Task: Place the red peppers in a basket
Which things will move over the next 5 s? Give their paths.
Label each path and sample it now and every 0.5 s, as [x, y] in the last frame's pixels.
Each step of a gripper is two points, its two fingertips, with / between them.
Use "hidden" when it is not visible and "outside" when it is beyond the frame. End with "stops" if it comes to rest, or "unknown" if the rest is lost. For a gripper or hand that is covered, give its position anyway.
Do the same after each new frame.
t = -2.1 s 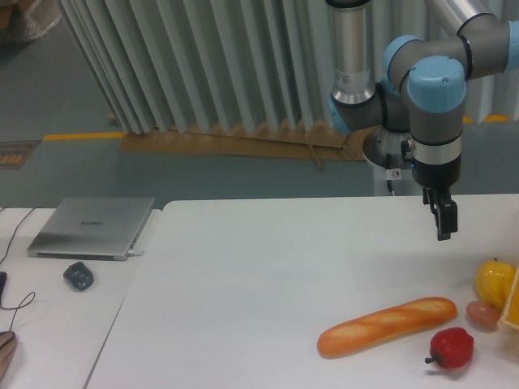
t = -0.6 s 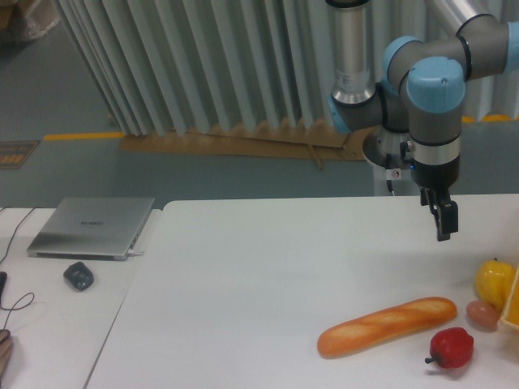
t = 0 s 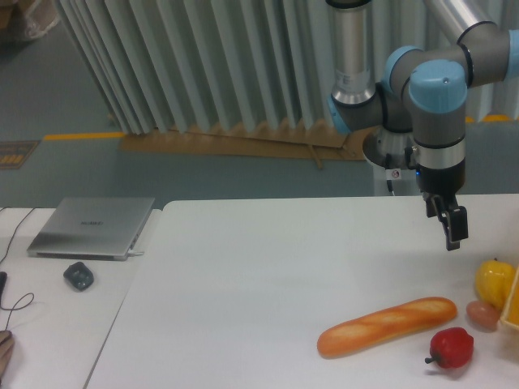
gripper: [452, 250]/[434, 219] [456, 251]/[434, 221] [461, 262]/[437, 232] [469, 288]/[444, 257] [472, 301]/[446, 269] [465, 318]/[439, 284] [472, 337]/[445, 302] [472, 348]/[446, 311] [468, 347]/[442, 311] [470, 354]/[444, 317] [471, 363]/[445, 325]

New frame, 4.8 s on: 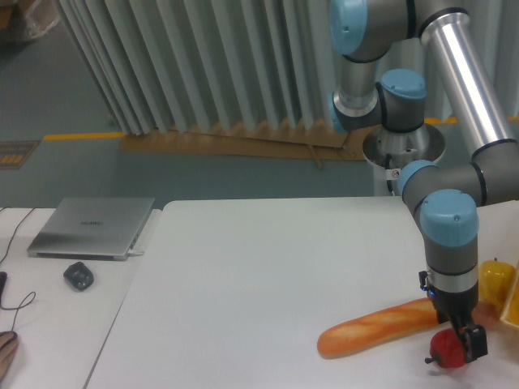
red bell pepper: [451, 348] [451, 348] [450, 348] [449, 346] [447, 340] [444, 324] [456, 299] [487, 274] [517, 256] hidden hidden
gripper: [472, 361]/[445, 324] [471, 365]/[445, 327] [468, 362]/[448, 334] [467, 360]/[449, 334] [466, 353]/[449, 330] [461, 340]/[446, 322] [461, 311]/[445, 294] [500, 283]/[484, 266] outside outside outside

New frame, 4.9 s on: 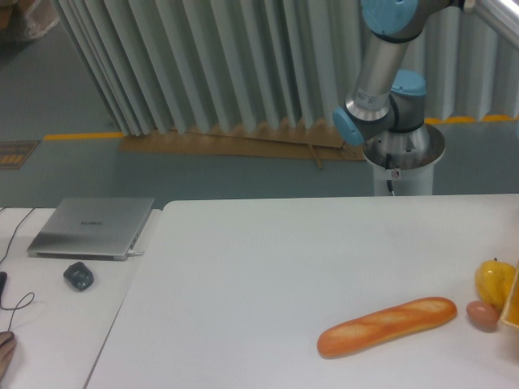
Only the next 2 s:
gripper: outside outside outside outside/[498, 241] [467, 251]/[452, 214]

